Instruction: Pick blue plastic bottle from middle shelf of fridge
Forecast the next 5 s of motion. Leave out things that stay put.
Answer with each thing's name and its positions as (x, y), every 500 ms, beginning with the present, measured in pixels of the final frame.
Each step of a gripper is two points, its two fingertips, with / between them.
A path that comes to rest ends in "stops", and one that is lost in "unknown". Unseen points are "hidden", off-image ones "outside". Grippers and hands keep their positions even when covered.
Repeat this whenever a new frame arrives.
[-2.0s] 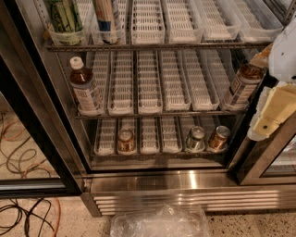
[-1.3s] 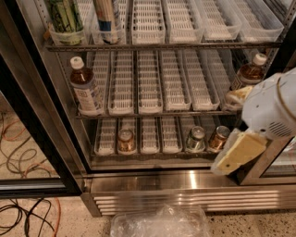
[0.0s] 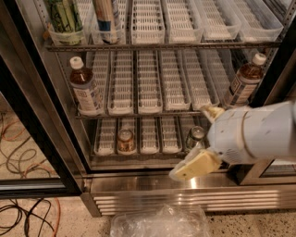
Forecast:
robot gripper: (171, 176)/(201, 108) (140, 182)/(172, 117) (131, 177)/(164, 112) (134, 175)/(172, 119) (136, 172)/(180, 127) (137, 170)/(185, 132) (136, 170)/(183, 132) (137, 174)/(186, 136) (107, 176)/(158, 132) (98, 173)/(152, 127) (90, 173)/(145, 126)

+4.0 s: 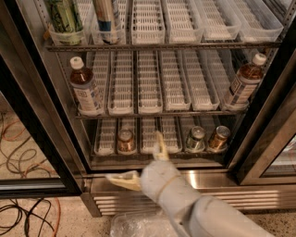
robot gripper: (107, 176)/(158, 132) (98, 173)/(152, 127) (90, 173)/(145, 126) (82, 175)/(137, 126) (74, 177)/(130, 126) (53, 180)/(114, 131) (45, 179)/(108, 131) (42, 179)/(106, 131) (40, 175)/(105, 140) (40, 171)/(105, 148) (40, 169)/(107, 147)

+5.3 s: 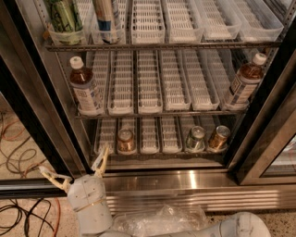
robot gripper: (41, 168)/(107, 146) (48, 160)/(117, 137) (53, 154)/(123, 131) (67, 142)/(107, 129) (70, 139)/(103, 128) (67, 140)/(104, 127) (64, 141)/(105, 126) (64, 137)/(104, 123) (66, 128)/(105, 115) (68, 120)/(104, 107) (68, 111)/(100, 99)

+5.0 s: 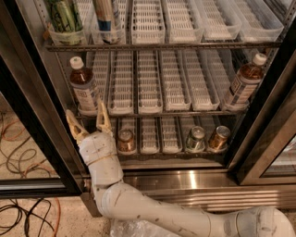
robot gripper: (68, 111)/(100, 99) (68, 107)/(99, 96) (68, 103)/(100, 92) (68, 97)/(101, 87) (68, 90)/(101, 82) (70, 90)/(101, 82) (73, 89)/(100, 81) (73, 89)/(101, 81) (74, 88)/(101, 80) stops

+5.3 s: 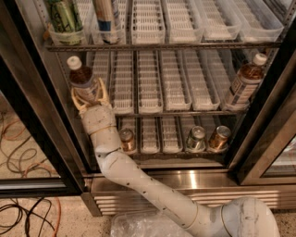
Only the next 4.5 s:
tea bottle with blue label: (86, 85) (83, 81) (78, 74) (77, 73) (78, 76) (81, 84) (82, 96) (86, 109) (95, 123) (102, 133)
robot gripper: (73, 88)/(100, 78) (70, 85)/(97, 74) (65, 79)/(92, 66) (65, 79)/(91, 65) (66, 83)/(93, 67) (70, 92)/(96, 73) (71, 106)/(98, 86) (75, 120)/(101, 97) (83, 134)/(109, 112) (89, 144)/(116, 122)

